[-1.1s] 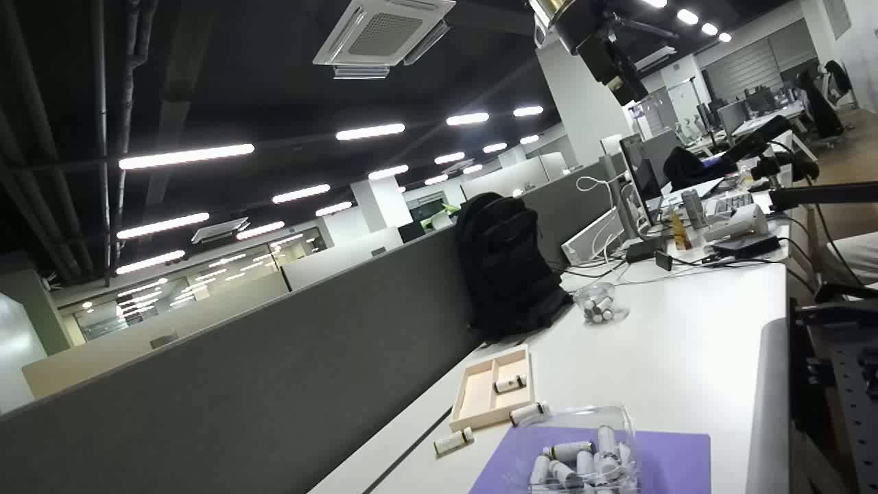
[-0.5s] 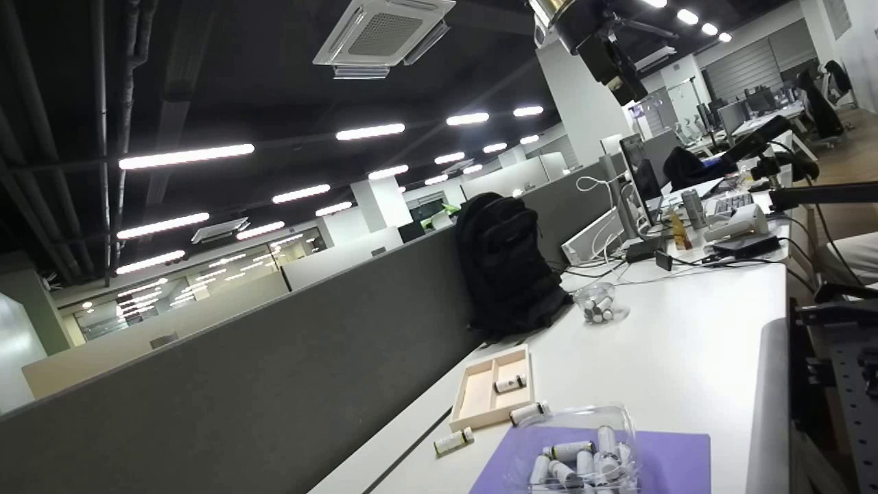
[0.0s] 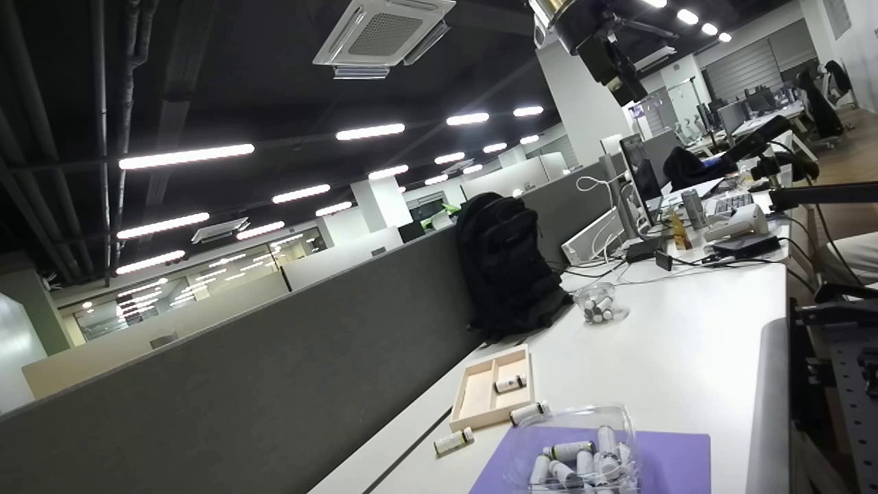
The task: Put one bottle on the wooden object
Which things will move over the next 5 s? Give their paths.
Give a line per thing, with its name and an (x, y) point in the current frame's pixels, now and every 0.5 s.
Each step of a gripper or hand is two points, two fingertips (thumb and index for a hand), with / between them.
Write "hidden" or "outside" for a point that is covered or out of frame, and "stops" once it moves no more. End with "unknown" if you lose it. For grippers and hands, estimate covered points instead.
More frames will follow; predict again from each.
human hand: outside (863, 141)/(855, 154) outside (834, 132)/(845, 140) (853, 143)/(852, 152) (852, 169)/(860, 175) (848, 177)/(859, 181) (851, 161)/(854, 169) (854, 166)/(863, 173) (861, 163)/(869, 171) (865, 171)/(872, 177)
gripper: (638, 100)/(627, 103) (585, 139)/(574, 142) (525, 198)/(517, 204) (473, 244)/(468, 261) (467, 247)/(462, 265) (449, 289)/(449, 309) (443, 344)/(447, 364) (446, 360)/(451, 379) (449, 394)/(456, 416) (440, 422)/(447, 447) (432, 432)/(439, 458)

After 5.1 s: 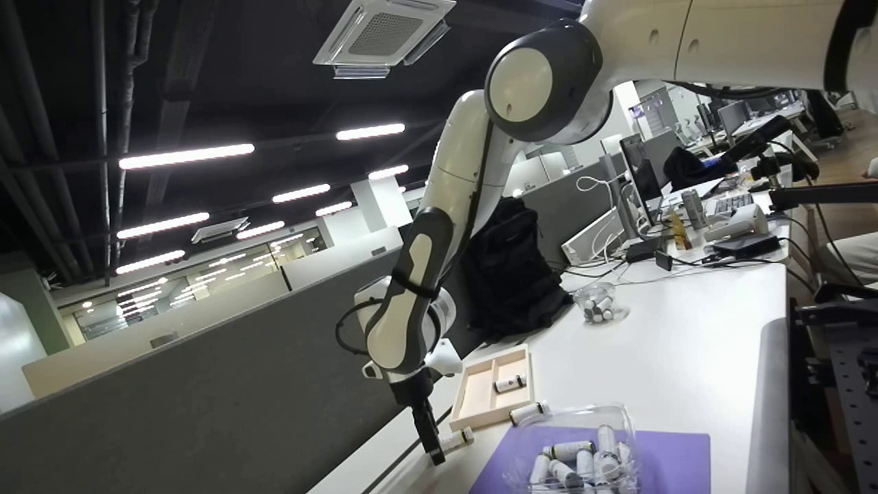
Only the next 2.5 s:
small white bottle: (454, 442) (453, 443) (443, 424) (446, 411) (459, 409) (472, 406)
human hand: (866, 173)/(873, 178) (862, 161)/(865, 170) (858, 142)/(852, 156) (855, 141)/(847, 155) (852, 151)/(849, 164) (849, 161)/(851, 172)
gripper: (434, 433)/(440, 459) (441, 443)/(444, 456) (431, 433)/(432, 441) (433, 389)/(433, 396) (458, 382)/(457, 389) (466, 392)/(465, 404)

